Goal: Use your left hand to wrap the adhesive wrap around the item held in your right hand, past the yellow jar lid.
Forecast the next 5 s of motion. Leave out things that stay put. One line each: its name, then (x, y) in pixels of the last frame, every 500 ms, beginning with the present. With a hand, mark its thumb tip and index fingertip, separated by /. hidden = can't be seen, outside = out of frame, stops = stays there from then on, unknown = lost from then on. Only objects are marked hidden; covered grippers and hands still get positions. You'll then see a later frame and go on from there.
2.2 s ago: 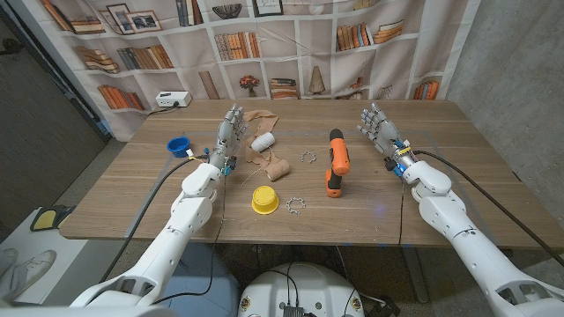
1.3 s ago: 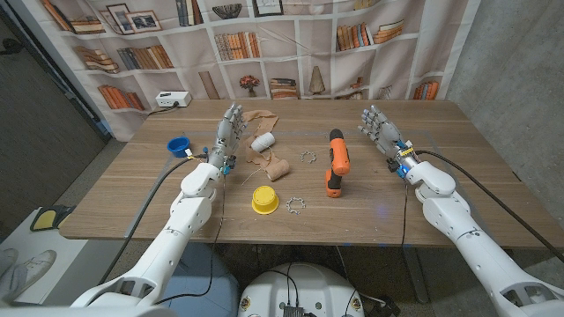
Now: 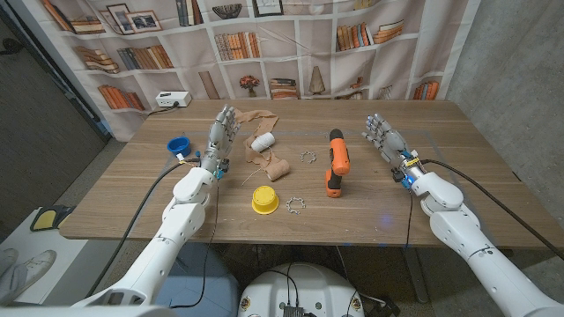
right robot hand: (376, 114)/(368, 117) (377, 117)/(370, 119) (376, 120)/(371, 122) (377, 124)/(373, 124) (378, 126)/(376, 125) (380, 129)/(379, 127) (378, 133)/(379, 130) (377, 137)/(379, 132) (375, 140)/(378, 134) (376, 143)/(379, 137) (377, 145)/(380, 138)

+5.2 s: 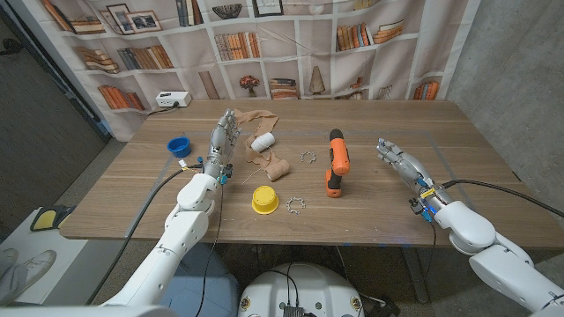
right robot hand: (377, 146)/(381, 139) (375, 151)/(379, 142) (372, 156)/(378, 144) (369, 159)/(376, 146) (364, 163)/(372, 147) (359, 168)/(368, 149) (355, 173)/(364, 152) (354, 177)/(363, 154) (353, 181)/(364, 156) (350, 184)/(363, 158) (348, 185)/(362, 158)

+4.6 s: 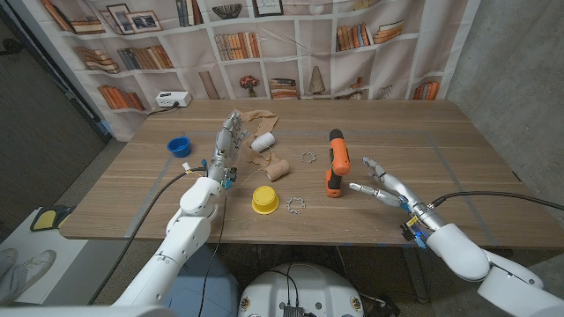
right robot hand: (350, 185)/(363, 158) (347, 185)/(361, 158) (345, 185)/(360, 158) (342, 185)/(357, 158) (338, 185)/(354, 160) (335, 186)/(352, 161) (332, 187)/(350, 163) (330, 187)/(348, 164) (326, 186)/(345, 166) stops

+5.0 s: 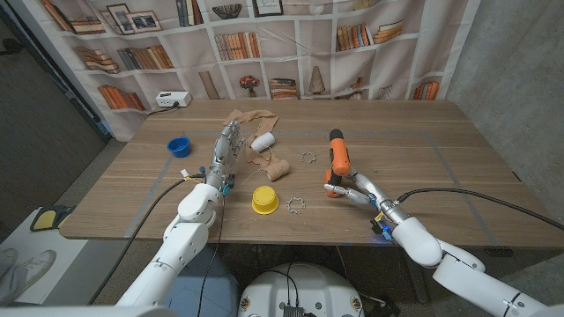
right robot hand: (324, 186)/(344, 167) (324, 185)/(343, 168) (324, 184)/(342, 168) (323, 184)/(341, 169) (323, 183)/(340, 170) (325, 181)/(338, 169) (327, 180)/(336, 168) (329, 178)/(335, 167) (331, 177)/(334, 165) (334, 177)/(336, 164) (338, 175)/(339, 163)

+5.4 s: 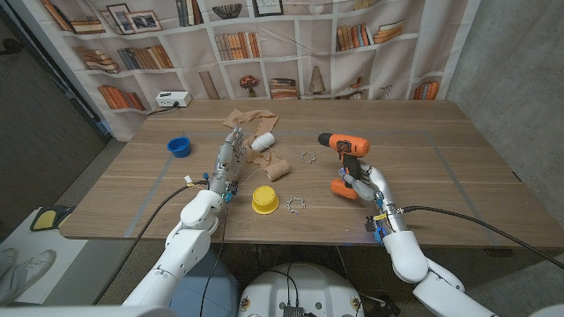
orange and black cordless drill: (346, 163) (348, 159) (348, 154) (349, 148) (351, 140) (351, 134) (350, 130) (349, 127) (350, 126) (352, 123) (355, 122)
left robot hand: (238, 125)/(241, 129) (238, 125)/(241, 129) (238, 124)/(241, 128) (238, 122)/(241, 125) (237, 119)/(241, 123) (237, 114)/(241, 117) (236, 110)/(241, 113) (236, 108)/(242, 112) (237, 107)/(243, 110) (240, 106)/(244, 108) (246, 103)/(250, 107)
right robot hand: (341, 173)/(344, 161) (342, 168)/(346, 159) (343, 164)/(348, 154) (345, 158)/(350, 148) (347, 152)/(353, 140) (347, 146)/(354, 133) (348, 142)/(354, 128) (349, 140)/(354, 127) (350, 138)/(355, 125) (352, 136)/(357, 122) (355, 134)/(359, 120)

